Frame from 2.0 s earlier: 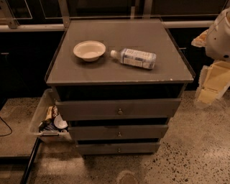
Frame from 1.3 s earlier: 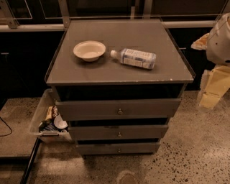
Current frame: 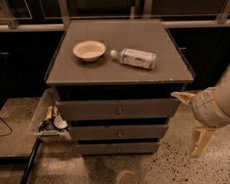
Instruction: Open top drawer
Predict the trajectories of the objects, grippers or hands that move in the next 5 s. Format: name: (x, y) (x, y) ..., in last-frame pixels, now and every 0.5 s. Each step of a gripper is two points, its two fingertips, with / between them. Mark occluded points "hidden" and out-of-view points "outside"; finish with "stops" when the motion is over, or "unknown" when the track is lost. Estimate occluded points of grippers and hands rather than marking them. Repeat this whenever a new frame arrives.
robot gripper: (171, 94)/(193, 156) (168, 93)/(189, 152) (159, 90)/(178, 141) (152, 88)/(167, 135) (151, 89)/(162, 134) (149, 90)/(160, 133) (146, 89)/(156, 130) (146, 90)/(155, 130) (146, 91)/(153, 128) (146, 92)/(152, 127) (146, 93)/(150, 125)

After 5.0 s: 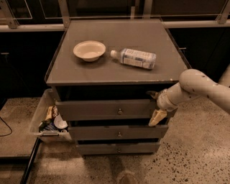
grey top drawer: (119, 102) (119, 104) (119, 106) (119, 106) (119, 105) (119, 106) (119, 108) (119, 113) (119, 114) (119, 115) (119, 116)
robot gripper: (146, 93)/(150, 125) (146, 98)/(149, 121) (147, 103)/(148, 116) (147, 103)/(148, 116) (146, 102)/(147, 115) (146, 102)/(148, 122) (149, 103)/(152, 131) (148, 110)/(151, 122) (148, 112)/(151, 124) (149, 113)/(151, 126) (148, 115)/(152, 136)

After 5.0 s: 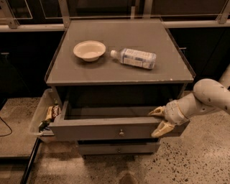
grey top drawer: (119, 116) (119, 118) (119, 121) (119, 121) (119, 121) (119, 122) (119, 124) (119, 126) (119, 127) stops
robot gripper: (148, 115)/(152, 136) (149, 116)/(155, 141) (150, 121)/(153, 138) (152, 122)/(155, 136) (153, 122)/(155, 135) (153, 123)/(156, 140) (155, 126)/(160, 147) (156, 128)/(160, 146) (157, 131)/(160, 146) (158, 128)/(167, 153) (158, 125)/(173, 159)

